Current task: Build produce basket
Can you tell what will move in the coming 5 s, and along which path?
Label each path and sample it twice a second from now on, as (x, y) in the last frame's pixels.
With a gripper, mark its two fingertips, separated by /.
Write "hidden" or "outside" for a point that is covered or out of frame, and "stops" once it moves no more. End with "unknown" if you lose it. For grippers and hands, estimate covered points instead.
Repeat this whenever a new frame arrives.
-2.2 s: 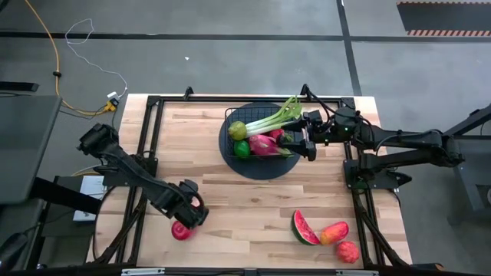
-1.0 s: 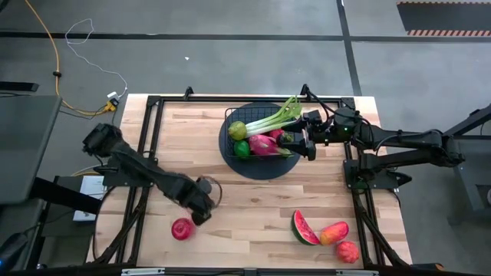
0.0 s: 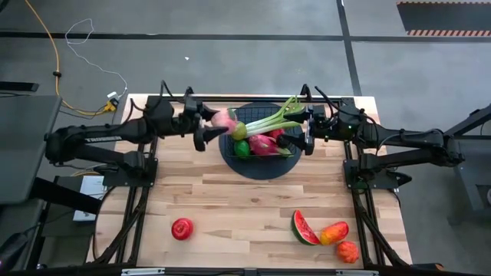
pink peach: (224, 121) (229, 120) (244, 129) (245, 136) (247, 143) (248, 146) stops
robot's left gripper: (226, 114)/(228, 127) (230, 111)/(235, 123) (241, 125)/(251, 135) (240, 137)/(251, 143) (238, 135)/(252, 143) (238, 130)/(251, 138) (205, 92)/(216, 106) (204, 113)/(208, 129) stops
robot's right gripper: (281, 134)/(283, 117) (281, 135)/(283, 118) (281, 136)/(283, 119) (281, 137)/(283, 121) (281, 137)/(283, 121) (281, 137)/(283, 121) (281, 136)/(283, 120) (281, 136)/(283, 120) (286, 153)/(286, 138) (327, 219)/(326, 198) (334, 243)/(333, 221)

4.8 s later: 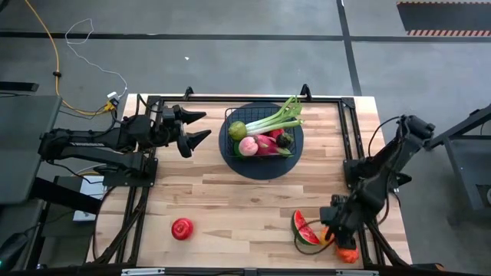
red-orange mango: (335, 233) hidden hidden hidden (290, 173) (275, 163) (272, 147) (269, 134) (265, 122) (263, 124) (261, 125)
robot's right gripper: (336, 241)/(334, 219) (334, 241)/(331, 220) (334, 237)/(332, 217) (335, 215)/(333, 203) (282, 178)/(284, 167) (268, 166)/(269, 156) (268, 153)/(268, 141) (268, 149)/(268, 136) (260, 130)/(264, 119) (260, 134)/(264, 123) (261, 136)/(266, 120)

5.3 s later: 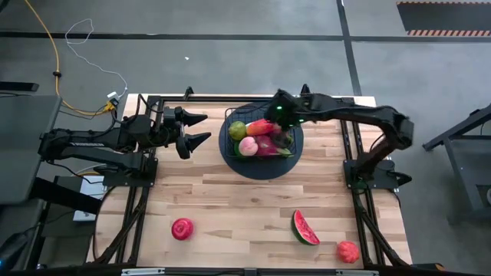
red apple: (182, 228) (182, 228) (182, 228) (182, 228) (182, 228) (182, 228) (182, 228) (180, 230) (175, 231) (210, 167) (229, 121)
robot's left gripper: (207, 117)/(211, 133) (207, 117)/(211, 133) (207, 117)/(211, 133) (207, 117)/(211, 133) (209, 124)/(211, 138) (179, 189)/(189, 203) (180, 216)/(190, 232) (176, 221)/(187, 238) (176, 221)/(181, 237) (212, 156)/(214, 173) (229, 114)/(231, 131)
robot's right gripper: (269, 138)/(274, 120) (289, 140)/(292, 128) (297, 127)/(296, 112) (288, 139)/(290, 118) stops

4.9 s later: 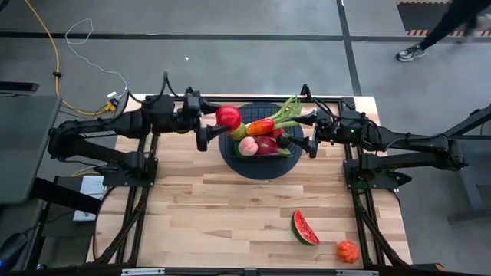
red apple: (228, 118) (233, 133) (235, 126) (238, 119) (240, 113) (243, 116) (245, 118) stops
robot's left gripper: (226, 109)/(230, 127) (232, 126)/(233, 140) (232, 125)/(233, 141) (231, 123)/(234, 136) (235, 106)/(247, 115) (240, 114)/(253, 119) (241, 112)/(254, 119) (240, 107)/(255, 115) (239, 101)/(249, 117) (221, 118)/(224, 137) (209, 122)/(211, 141)

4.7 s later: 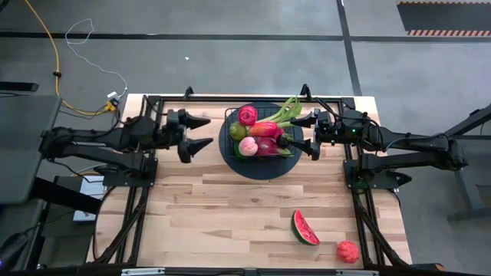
small orange pumpkin: (348, 251) (348, 251) (348, 251) (348, 251) (348, 251) (348, 251) (350, 251) (345, 245) (311, 215) (288, 182) (271, 146)
robot's right gripper: (288, 141)/(290, 123) (288, 141)/(290, 123) (291, 159)/(292, 142) (334, 226)/(342, 211) (343, 246)/(352, 228) (343, 258)/(351, 240) (345, 260)/(353, 241) (350, 260)/(354, 244) (324, 246)/(320, 232) (269, 173)/(267, 159) (264, 153)/(262, 141)

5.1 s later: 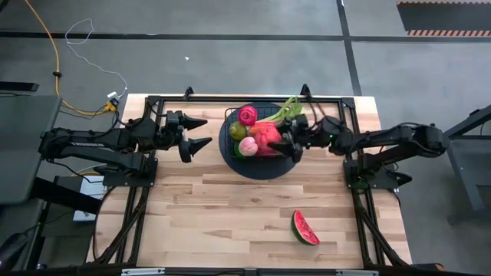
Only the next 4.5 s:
small orange pumpkin: (268, 139) (263, 133) (273, 130) (272, 134) (270, 138) stops
robot's right gripper: (267, 145)/(264, 133) (261, 140)/(260, 125) (263, 135)/(271, 125) (262, 139)/(273, 133) (262, 141)/(274, 136) (261, 142)/(275, 136) (261, 144)/(275, 138) (262, 141)/(276, 135) (263, 139)/(277, 130) (275, 142)/(284, 126)

